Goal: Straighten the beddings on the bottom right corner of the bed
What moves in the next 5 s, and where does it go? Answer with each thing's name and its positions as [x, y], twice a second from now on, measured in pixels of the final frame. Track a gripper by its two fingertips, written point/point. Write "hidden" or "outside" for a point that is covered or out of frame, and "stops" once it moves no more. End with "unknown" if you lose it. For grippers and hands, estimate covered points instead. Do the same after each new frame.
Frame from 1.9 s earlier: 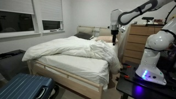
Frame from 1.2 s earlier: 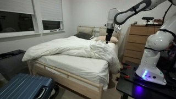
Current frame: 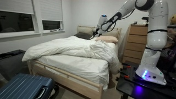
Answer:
gripper: [98, 37]/[94, 37] [97, 37]/[92, 37] [98, 38]/[93, 38] [102, 40]/[97, 40] [104, 42]/[100, 42] [106, 44]/[102, 45] [107, 45]/[103, 46] [108, 46]/[103, 47] [107, 47]/[104, 47] [106, 47]/[106, 47] [106, 47]/[106, 47]

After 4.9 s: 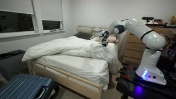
white duvet: [76, 50] [76, 50] [77, 50] [77, 50] [77, 50] [78, 50] [78, 51] [79, 51] [80, 53] stops
gripper: [106, 47]/[106, 47] [104, 47]/[104, 47] [102, 48]/[102, 48] [102, 49]/[102, 49] [102, 51]/[102, 51] [103, 53]/[103, 53] [104, 56]/[104, 56] [105, 54]/[105, 54] [105, 50]/[102, 51] [101, 45]/[96, 45] [100, 44]/[95, 44]

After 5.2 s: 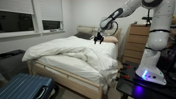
gripper: [100, 44]/[95, 44] [102, 45]/[98, 46] [104, 47]/[101, 48] [105, 48]/[102, 49] [105, 50]/[102, 51] [106, 50]/[103, 51] [106, 52]/[103, 53] [104, 57]/[102, 58] [104, 60]/[102, 61] [101, 58]/[100, 58] [99, 50]/[99, 50]

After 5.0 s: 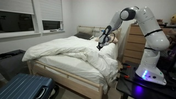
gripper: [99, 50]/[99, 50] [101, 50]/[101, 50] [106, 48]/[103, 50] [108, 47]/[105, 49] [108, 47]/[105, 49] [107, 52]/[106, 55] [105, 57]/[104, 59] [103, 57]/[102, 57] [102, 60]/[101, 60] [102, 62]/[101, 62] [100, 62]/[100, 62]

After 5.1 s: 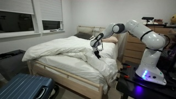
white duvet: [80, 53] [80, 53] [80, 53] [80, 53] [80, 54] [80, 54] [80, 55] [80, 55] [81, 56] [81, 58] [82, 59]
gripper: [100, 62]/[100, 62] [100, 61]/[100, 61] [98, 61]/[98, 61] [94, 63]/[94, 63] [92, 65]/[92, 65] [90, 69]/[90, 69] [88, 71]/[88, 71] [87, 74]/[87, 74] [89, 75]/[89, 75] [90, 76]/[90, 76] [90, 76]/[91, 77]

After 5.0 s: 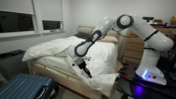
gripper: [90, 76]/[91, 77] [83, 74]/[85, 78] [81, 64]/[80, 69] [81, 55]/[78, 59] [82, 51]/[79, 54] [83, 51]/[80, 54] [83, 52]/[80, 55] [82, 56]/[78, 59] [84, 58]/[79, 60] [83, 59]/[80, 61] [81, 60]/[80, 61]

